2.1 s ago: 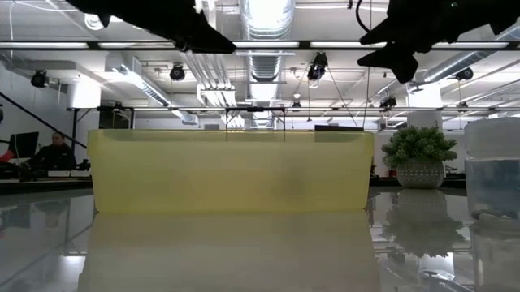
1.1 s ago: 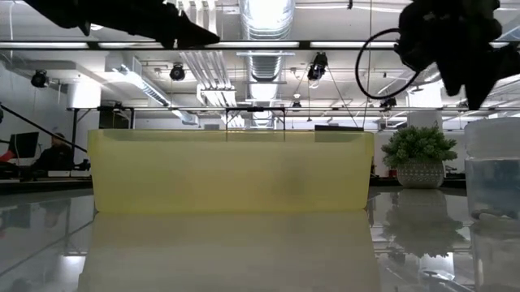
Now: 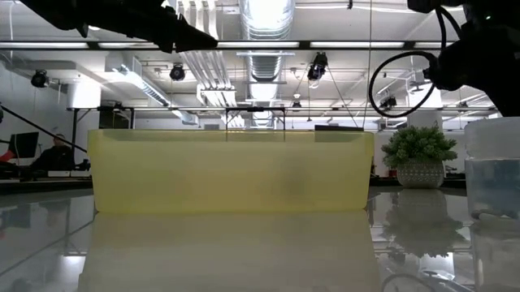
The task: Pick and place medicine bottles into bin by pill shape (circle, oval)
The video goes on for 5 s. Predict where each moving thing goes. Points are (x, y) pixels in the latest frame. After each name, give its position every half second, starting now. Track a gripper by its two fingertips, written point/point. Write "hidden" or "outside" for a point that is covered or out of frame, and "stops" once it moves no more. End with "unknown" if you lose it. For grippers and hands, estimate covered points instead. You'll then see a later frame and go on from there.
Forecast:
small bottle with yellow pills: hidden hidden hidden hidden (490, 114) (376, 100) (299, 111) (269, 113) (264, 135) hidden hidden
robot's left gripper: (211, 38)/(214, 41) (211, 40)/(214, 43) (211, 40)/(214, 43) (211, 42)/(214, 44) (204, 34)/(208, 37) (197, 37)/(200, 40) stops
robot's right gripper: outside outside outside outside (481, 107)/(489, 108) (365, 93)/(372, 97) (298, 105)/(301, 106) (267, 104)/(270, 104) (260, 133)/(262, 132) (257, 158)/(259, 157) (254, 160)/(257, 159)

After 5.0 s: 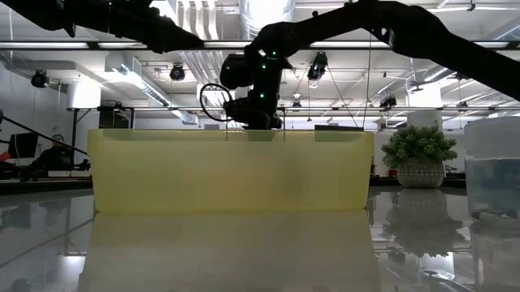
robot's left gripper: (196, 37)/(200, 41) (196, 37)/(200, 41) (196, 37)/(200, 40) (196, 37)/(200, 40) (196, 37)/(200, 40) (196, 37)/(200, 40) (196, 37)/(200, 40) (196, 37)/(200, 40) (197, 30)/(201, 30) (201, 19)/(204, 12) outside
robot's right gripper: (254, 160)/(257, 159) (248, 159)/(251, 158) (242, 164)/(245, 163) (243, 168)/(246, 166) (239, 166)/(245, 164) (250, 144)/(254, 143) (256, 97)/(259, 100) (299, 76)/(300, 82) (324, 44)/(320, 53) (356, 26)/(349, 31) outside/(379, 2)

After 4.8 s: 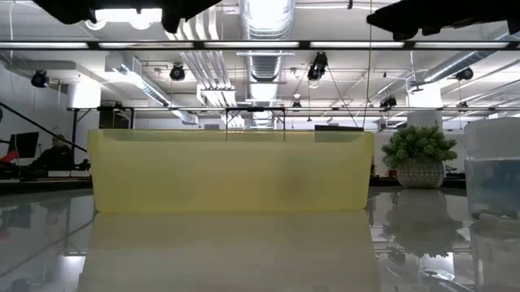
robot's left gripper: outside outside outside outside (362, 24)/outside (404, 66)/(431, 50) (462, 54)/(501, 28) (478, 67)/outside (480, 129)/outside (482, 133)/outside (497, 125)/outside
robot's right gripper: (375, 10)/(367, 14) outside outside outside/(415, 4) (428, 6)/(414, 16) (428, 9)/(414, 19) (427, 13)/(413, 23) (426, 20)/(412, 31) (426, 25)/(412, 36) stops

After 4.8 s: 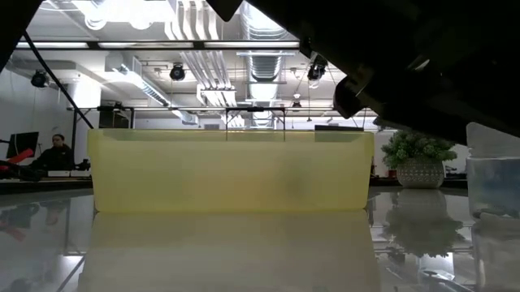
clear bottle with white cap: (504, 170) (509, 169) (455, 81) (390, 39) (299, 34) (252, 76) (234, 111) (232, 135) hidden hidden hidden
robot's left gripper: (491, 128)/outside (500, 117)/outside (451, 49)/(478, 32) (394, 5)/outside (302, 8)/outside (254, 63)/(265, 56) (232, 99)/(244, 93) (232, 124)/(245, 120) (232, 143)/(246, 141) (231, 146)/(245, 144) (231, 147)/(245, 145)
robot's right gripper: (426, 25)/(412, 36) (426, 27)/(412, 38) (426, 31)/(412, 42) (426, 35)/(412, 46) stops

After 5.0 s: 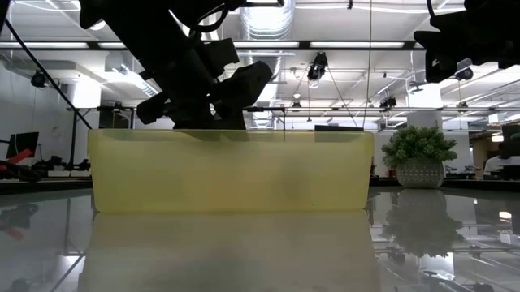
robot's left gripper: (231, 147)/(245, 145) (231, 147)/(244, 146) (230, 149)/(243, 148) (230, 152)/(243, 150) (231, 161)/(245, 160) (226, 163)/(248, 161) (234, 108)/(254, 101) (255, 16)/(253, 4) (216, 27)/(214, 23) (200, 25)/(201, 28) (198, 33)/(199, 38)
robot's right gripper: (426, 38)/(412, 49) (426, 38)/(412, 49) (426, 38)/(412, 49) (426, 38)/(412, 49) (426, 40)/(412, 51) (426, 41)/(412, 52) (426, 40)/(412, 52) (425, 57)/(412, 71) (407, 16)/(397, 34) outside/(374, 15) (389, 52)/(398, 69)

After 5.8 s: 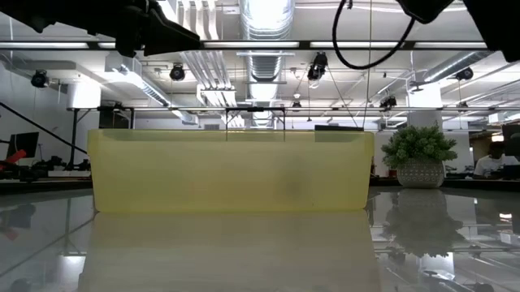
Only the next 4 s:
small bottle with red pills: hidden hidden hidden hidden hidden hidden (518, 115) (441, 82) (342, 73)
robot's right gripper: (499, 43)/(515, 56) (513, 46)/outside outside outside outside outside outside (423, 54)/(438, 64) (335, 65)/(346, 75)

